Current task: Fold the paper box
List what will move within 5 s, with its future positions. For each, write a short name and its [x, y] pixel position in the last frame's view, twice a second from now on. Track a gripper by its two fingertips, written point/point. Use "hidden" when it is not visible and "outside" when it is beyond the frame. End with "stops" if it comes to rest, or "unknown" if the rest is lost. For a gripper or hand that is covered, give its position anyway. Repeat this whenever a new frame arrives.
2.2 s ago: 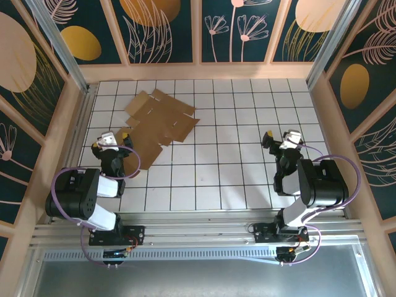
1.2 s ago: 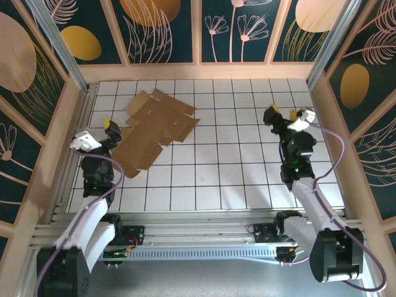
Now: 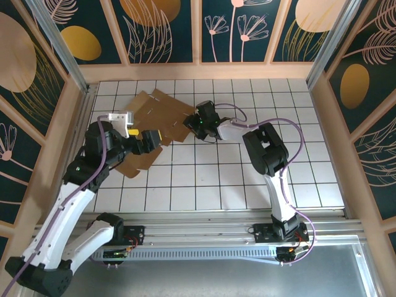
brown cardboard box blank: [153, 131] [183, 128] [205, 128] [208, 134] [209, 140] [210, 143] [212, 147] [212, 146] [211, 144] [215, 138] [215, 139]
robot's left gripper: [138, 131]/[158, 132] [139, 135]/[159, 133] [167, 147]/[181, 143] [181, 138]/[195, 138] [200, 82]/[210, 101] [204, 86]/[209, 106] [201, 105]/[205, 118] [200, 110]/[201, 112] [201, 111]/[201, 111] [202, 104]/[202, 104] [206, 112]/[206, 112]
robot's right gripper: [185, 124]/[192, 131] [207, 122]/[207, 122] [242, 125]/[242, 125] [241, 126]/[242, 126] [239, 126]/[239, 126] [237, 126]/[237, 126] [237, 125]/[237, 124] [236, 119]/[240, 117] [233, 106]/[248, 104] [237, 121]/[240, 125] [224, 118]/[224, 119]

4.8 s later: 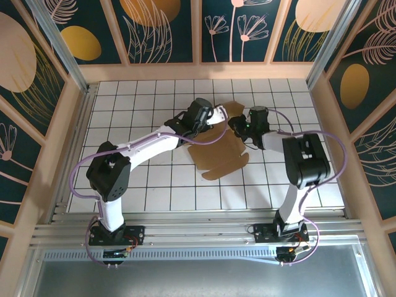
robot's left gripper: [205, 111]/[205, 111] [205, 112]/[205, 112] [206, 112]/[206, 112] [207, 112]/[207, 112] [206, 112]/[206, 112] [207, 114]/[207, 114] [208, 115]/[208, 115] [210, 116]/[210, 116] [210, 115]/[217, 132] [199, 75]/[213, 84] [201, 107]/[213, 113]
robot's right gripper: [228, 123]/[230, 126] [224, 119]/[225, 120] [237, 114]/[238, 118] [235, 94]/[238, 97] [222, 109]/[224, 111] [242, 117]/[245, 120] [225, 110]/[227, 118] [221, 112]/[221, 119] [221, 112]/[221, 113] stops

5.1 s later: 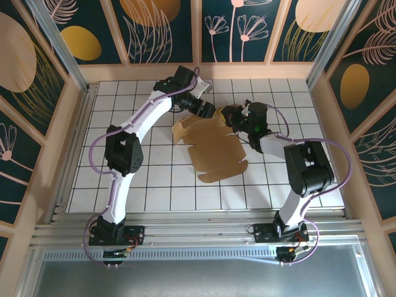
robot's left gripper: [201, 108]/[213, 113] [203, 112]/[211, 116] [205, 115]/[213, 119] [205, 114]/[215, 119] [206, 112]/[216, 117] [206, 113]/[215, 116] [206, 114]/[215, 117] [205, 116]/[213, 120] [207, 115]/[215, 119] [198, 102]/[212, 111] [178, 101]/[196, 111]
robot's right gripper: [220, 111]/[220, 112] [219, 111]/[221, 116] [237, 101]/[243, 108] [235, 103]/[244, 107] [234, 106]/[243, 110] [230, 98]/[238, 100] [225, 107]/[234, 109] [223, 108]/[228, 110] [217, 111]/[223, 115] [219, 110]/[226, 114] [219, 112]/[227, 115]

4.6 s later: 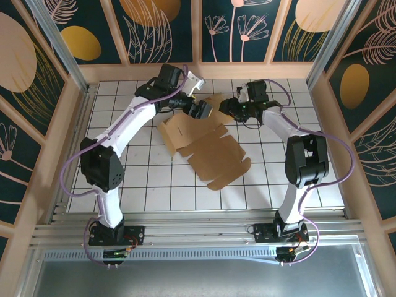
brown cardboard box blank: [207, 139] [205, 140] [204, 141] [207, 141] [213, 133] [214, 130] [210, 130] [211, 133] [209, 138] [209, 142] [209, 142]
robot's left gripper: [195, 100]/[209, 110] [172, 100]/[191, 109] [168, 109]/[183, 114] [174, 120]/[180, 122] [177, 115]/[177, 115] [187, 99]/[187, 99] [187, 99]/[187, 100] [186, 94]/[195, 106] [177, 107]/[188, 103] [183, 120]/[193, 113] [193, 119]/[198, 115]
robot's right gripper: [219, 110]/[226, 114] [218, 113]/[226, 116] [215, 108]/[227, 112] [216, 108]/[229, 114] [220, 99]/[231, 110] [208, 91]/[213, 102] [203, 92]/[206, 99] [207, 100]/[207, 100] [210, 106]/[210, 107] [212, 110]/[212, 111] [211, 110]/[211, 110]

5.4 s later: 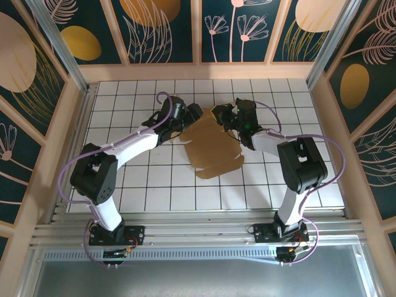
robot's left gripper: [188, 119]/[199, 110] [175, 135]/[181, 131] [178, 143]/[185, 138] [182, 140]/[189, 135] [191, 128]/[195, 127] [196, 125]/[200, 124] [184, 129]/[193, 128] [169, 112]/[180, 112] [176, 115]/[182, 115] [180, 121]/[180, 121] [184, 124]/[184, 124]

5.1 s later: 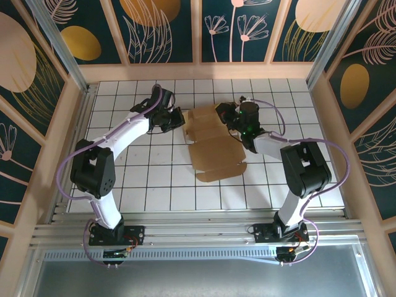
brown cardboard box blank: [214, 142] [212, 133] [212, 133] [216, 134] [217, 136] [218, 137] stops
robot's left gripper: [183, 122]/[183, 122] [184, 107]/[184, 107] [188, 107]/[188, 107] [193, 107]/[193, 107] [196, 110]/[196, 110] [199, 112]/[199, 112] [203, 110]/[203, 110] [192, 107]/[201, 108] [182, 126]/[187, 127] [198, 127]/[198, 127] [200, 131]/[200, 131]
robot's right gripper: [216, 107]/[216, 108] [217, 111]/[226, 118] [222, 95]/[240, 93] [219, 110]/[229, 109] [223, 109]/[229, 110] [223, 111]/[228, 111] stops

